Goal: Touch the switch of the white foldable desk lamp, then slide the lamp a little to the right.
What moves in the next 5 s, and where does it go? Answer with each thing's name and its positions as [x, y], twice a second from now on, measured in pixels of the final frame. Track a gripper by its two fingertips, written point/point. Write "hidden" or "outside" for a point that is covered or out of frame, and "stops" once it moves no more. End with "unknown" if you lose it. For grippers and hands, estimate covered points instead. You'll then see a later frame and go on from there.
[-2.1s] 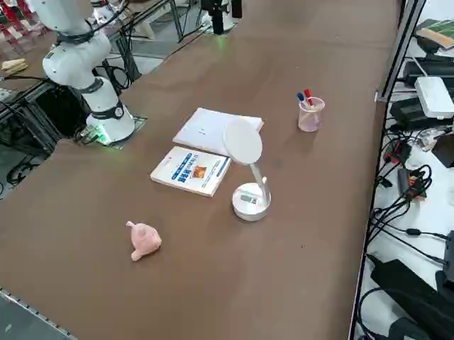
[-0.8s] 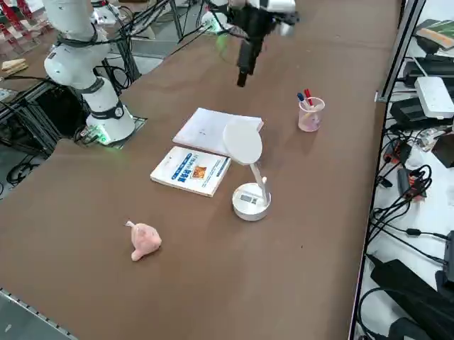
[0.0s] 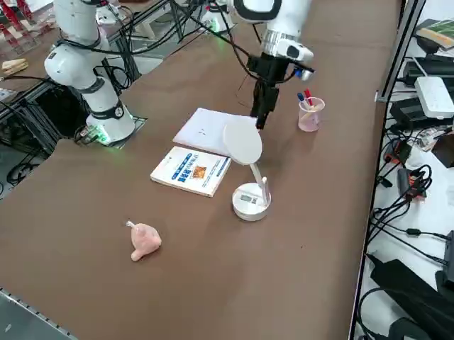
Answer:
gripper: [259, 128]/[253, 118] [273, 143]/[256, 135] [285, 152]/[261, 146] [291, 161]/[264, 155] [288, 166]/[262, 160] [283, 165]/[261, 159] [265, 165]/[255, 158] [257, 171]/[255, 163] [255, 181]/[255, 172] stops

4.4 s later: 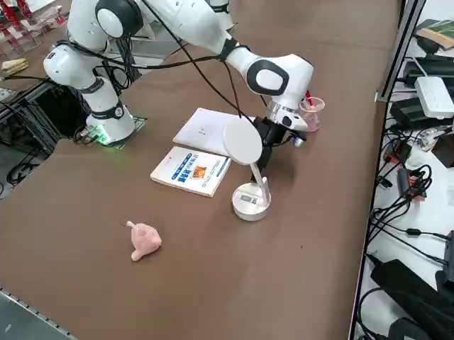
gripper: [254, 180]/[255, 170] [255, 182]/[256, 171] [255, 184]/[256, 174] [251, 190]/[253, 179] [251, 190]/[254, 178] [253, 187]/[255, 177] [252, 187]/[255, 176] [252, 188]/[254, 177] [252, 188]/[254, 176] [262, 178]/[260, 167] [277, 164]/[264, 158]

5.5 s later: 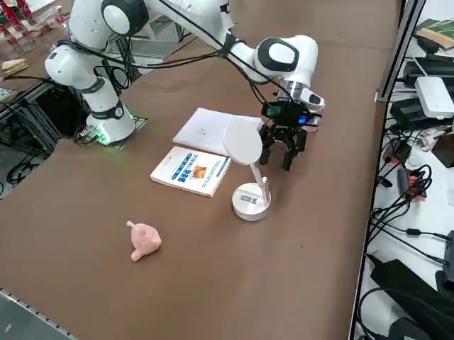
white foldable desk lamp: [249, 170] [249, 170] [249, 170] [249, 170] [249, 170] [246, 168] [242, 165] [236, 164] [223, 166] [209, 167] [199, 170]
gripper: [286, 170]/[263, 164] [288, 179]/[262, 173] [286, 183]/[261, 177] [279, 187]/[256, 181] [274, 189]/[254, 182] [267, 187]/[262, 186] [267, 185]/[262, 184] [249, 186]/[245, 183] [220, 190]/[217, 187] [211, 194]/[209, 190] [207, 197]/[206, 193]

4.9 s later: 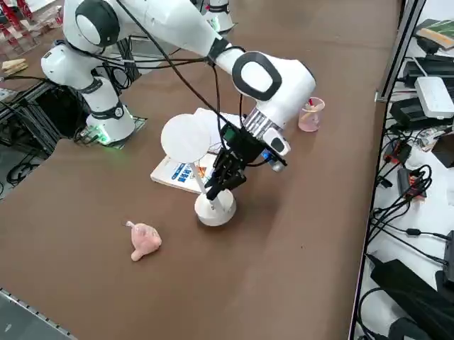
white foldable desk lamp: [199, 169] [200, 174] [202, 178] [205, 179] [208, 180] stops
gripper: [208, 196]/[207, 193] [206, 199]/[205, 196] [210, 204]/[209, 200] [216, 208]/[211, 194] [232, 203]/[224, 186] [270, 157]/[255, 147] [258, 75]/[247, 69] [216, 25]/[219, 17] [202, 0]/outside [216, 11]/outside [220, 12]/outside

